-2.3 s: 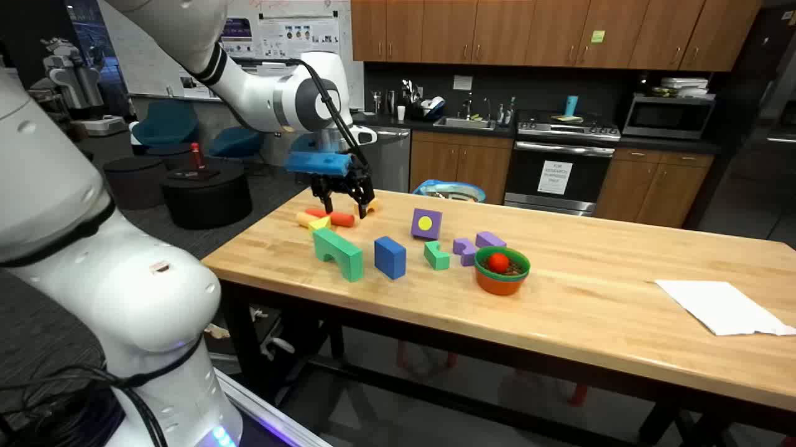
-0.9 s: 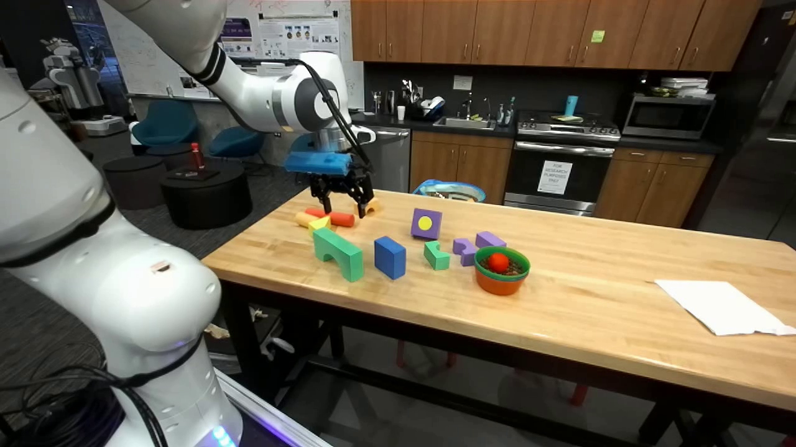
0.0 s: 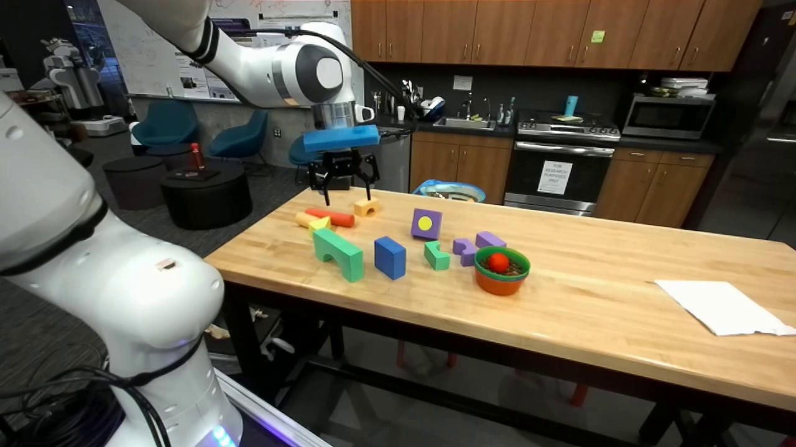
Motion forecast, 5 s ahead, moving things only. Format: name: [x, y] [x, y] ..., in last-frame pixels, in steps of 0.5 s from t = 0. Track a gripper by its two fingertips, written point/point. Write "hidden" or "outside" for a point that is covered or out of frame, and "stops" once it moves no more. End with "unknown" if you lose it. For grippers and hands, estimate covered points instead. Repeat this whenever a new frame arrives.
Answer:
blue rectangular block: [389, 257] [389, 257] [389, 257] [389, 257] [389, 257] [388, 258] [386, 258] [386, 249] [383, 218] [365, 204] [346, 201]
gripper: [367, 200]/[330, 205] [392, 220]/[355, 225] [408, 231]/[376, 244] [408, 234]/[380, 251] [403, 239]/[376, 255] [399, 247]/[375, 261] [393, 254]/[381, 261] [393, 244]/[379, 250] [390, 211]/[377, 219] [371, 196]/[357, 205] [351, 195]/[337, 204]

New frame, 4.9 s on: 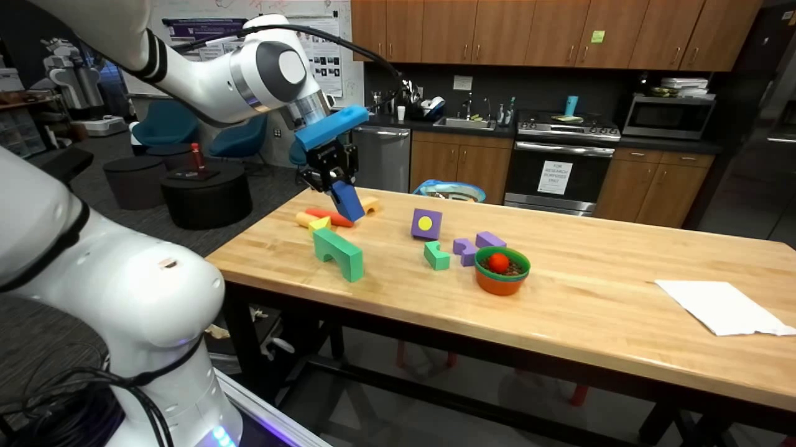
blue rectangular block: [347, 200] [340, 211] [333, 222] stops
gripper: [353, 195]/[340, 203] [339, 205]/[325, 212] [339, 216]/[325, 222] [338, 222]/[325, 228] [338, 221]/[325, 227] [339, 219]/[326, 225] [339, 219]/[325, 224] [340, 218]/[326, 223] [340, 218]/[326, 224] [341, 221]/[327, 226] [348, 219]/[323, 228]

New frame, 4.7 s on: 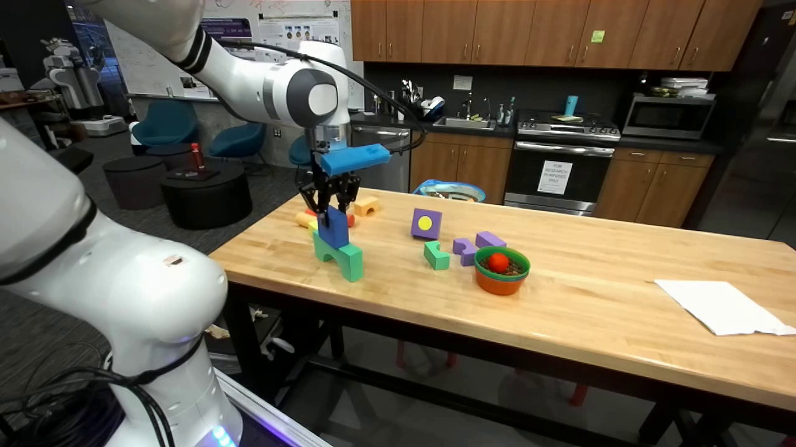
gripper: [342, 221]/[327, 227] [351, 216]/[321, 227] [353, 209]/[322, 221] [354, 186]/[323, 200] [376, 168]/[342, 183] [398, 173]/[363, 186] [395, 174]/[362, 187] [379, 175]/[348, 189] [383, 173]/[352, 187] [409, 179]/[375, 189] [424, 200]/[388, 207]

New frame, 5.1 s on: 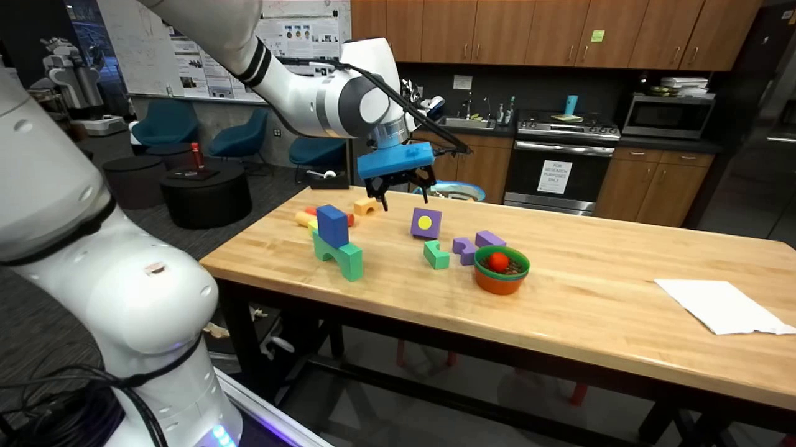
gripper: [425, 204]/[389, 211] [428, 222]/[393, 230] [435, 234]/[401, 244] [439, 239]/[406, 250] [440, 244]/[408, 255] [444, 248]/[412, 258] [447, 236]/[416, 247] [447, 238]/[416, 249] [448, 247]/[417, 258] [439, 256]/[425, 261] [436, 257]/[429, 260]

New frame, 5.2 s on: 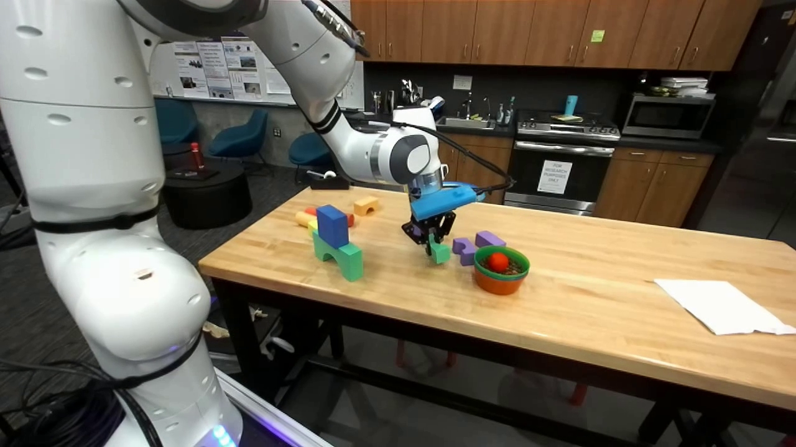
small green notched block: [438, 250] [436, 217] [412, 198] [384, 181] [361, 174] [340, 161] [321, 149] [316, 161] [313, 174] [319, 180] [324, 188]
gripper: [438, 252]/[430, 255] [440, 220]/[433, 224] [417, 197]/[410, 202] [387, 180]/[380, 186] [365, 177]/[358, 184] [345, 163]/[337, 171] [325, 151]/[317, 158] [317, 168]/[308, 172] [312, 180]/[303, 184] [321, 185]/[312, 188] [328, 194]/[319, 197]

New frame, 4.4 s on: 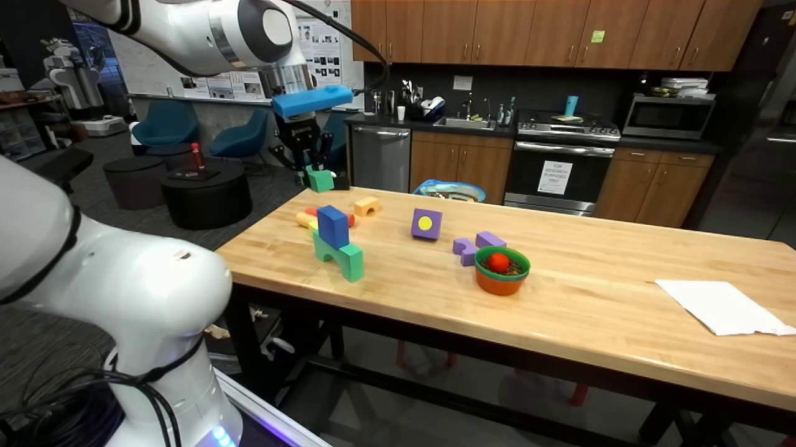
small green notched block: [318, 179] [323, 187] [328, 195] [329, 198] [330, 199] stops
gripper: [319, 184]/[310, 187] [327, 192]/[318, 195] [329, 200]/[320, 203] [329, 203]/[321, 206] [328, 204]/[319, 206] [329, 205]/[320, 207] [330, 206]/[321, 208] [334, 206]/[316, 210] [341, 200]/[307, 208] [343, 188]/[308, 198] [361, 157]/[323, 169]

